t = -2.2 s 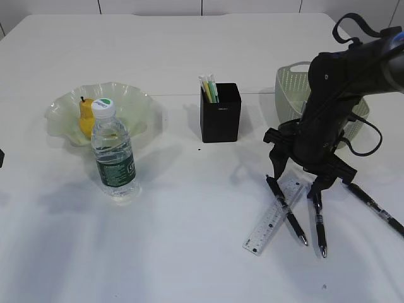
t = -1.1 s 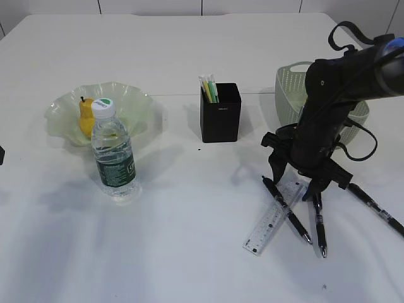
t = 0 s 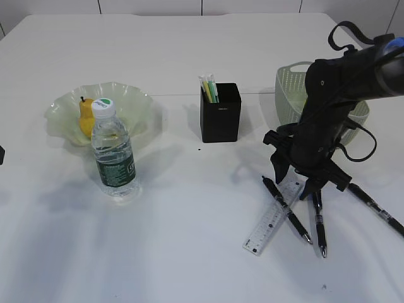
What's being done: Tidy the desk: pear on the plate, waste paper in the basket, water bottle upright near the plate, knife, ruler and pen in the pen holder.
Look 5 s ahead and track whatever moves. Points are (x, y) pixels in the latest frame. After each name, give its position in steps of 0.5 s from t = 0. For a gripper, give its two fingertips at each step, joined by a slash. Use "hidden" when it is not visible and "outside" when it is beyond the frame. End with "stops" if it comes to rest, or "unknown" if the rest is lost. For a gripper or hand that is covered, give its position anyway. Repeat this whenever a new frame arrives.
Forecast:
clear plastic ruler: (275, 215) (275, 214) (269, 211) (267, 210) (266, 206) (269, 188) (271, 156) (265, 87) (249, 40) (248, 28) (232, 43)
robot's right gripper: (283, 182)/(303, 195) (284, 183)/(304, 197) (285, 183)/(300, 193) (286, 183)/(299, 192) (286, 183)/(299, 191) (282, 161)/(296, 169) (281, 122)/(296, 128) (272, 49)/(287, 54) outside outside (229, 2)/(242, 2)

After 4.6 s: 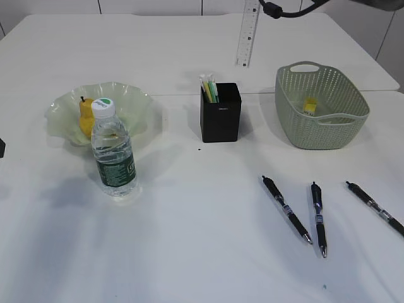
clear plastic ruler: (248, 25) (226, 50) (228, 80) (230, 95) (228, 99) stops
robot's right gripper: outside (223, 9)/(236, 9) (227, 42)/(240, 42) (226, 43)/(241, 43) (231, 45)/(247, 45) (255, 32)/(275, 30) (291, 44)/(313, 38) (294, 128)/(314, 124) (267, 175)/(285, 169) (266, 187)/(283, 180) (265, 190)/(282, 184)

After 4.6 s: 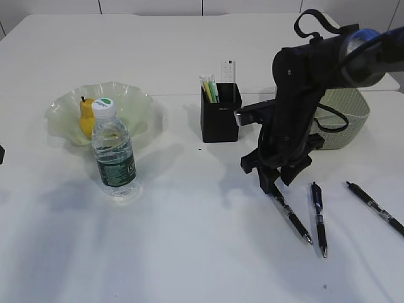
black pen: (287, 210) (287, 210) (288, 210) (288, 210) (286, 209) (283, 193) (261, 144) (239, 99) (230, 84) (224, 79) (219, 74)
robot's right gripper: (266, 189)/(283, 182) (265, 190)/(282, 184) (264, 192)/(280, 186) (267, 191)/(276, 188) (269, 191)/(274, 189) (265, 172)/(270, 171) (246, 122)/(251, 121) (228, 74)/(233, 74) (220, 32)/(226, 32) (218, 29)/(223, 29) (216, 51)/(221, 51)

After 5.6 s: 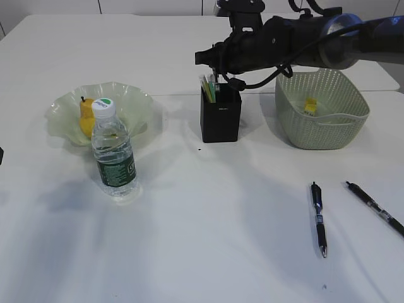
black pen: (218, 86) (220, 102) stops
black pen: (319, 219) (319, 219) (319, 219) (319, 219) (319, 219) (319, 219) (319, 219) (319, 219) (323, 219) (296, 141) (251, 76)
robot's right gripper: (214, 61)/(220, 61) (211, 63)/(224, 62) (223, 57)/(238, 56) (264, 96)/(279, 93) (311, 170)/(328, 169) (310, 181)/(329, 181) (307, 191)/(326, 191) (307, 193)/(325, 194) (312, 193)/(319, 193) (292, 119)/(298, 119) (240, 35)/(246, 35)

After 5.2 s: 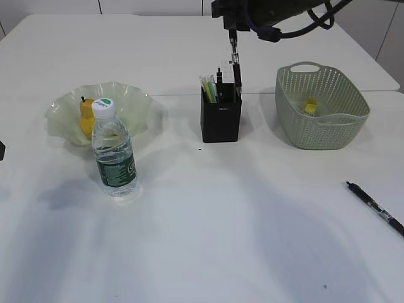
black pen: (235, 58) (221, 56) (219, 71) (217, 90) (216, 101) stops
robot's right gripper: (229, 22)/(235, 22) (218, 22)/(223, 22) (216, 41)/(221, 41) (213, 67)/(221, 66) (210, 65)/(223, 64) (242, 92)/(257, 89) (320, 129)/(335, 124) (343, 165)/(358, 158) (357, 180)/(372, 173) (353, 187)/(369, 179) (353, 196)/(368, 188)

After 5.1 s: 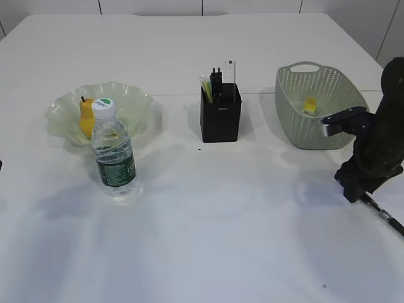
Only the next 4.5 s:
black pen: (380, 212) (380, 213) (375, 211) (368, 207) (310, 146) (245, 75) (226, 66) (221, 72) (217, 82) (213, 104)
robot's right gripper: (353, 198)/(368, 190) (354, 200)/(369, 192) (352, 201)/(363, 195) (344, 184)/(351, 182) (285, 121)/(291, 120) (234, 42)/(241, 40) (217, 34)/(223, 33) (214, 46)/(220, 46) (210, 54)/(217, 53) (201, 57)/(212, 56)

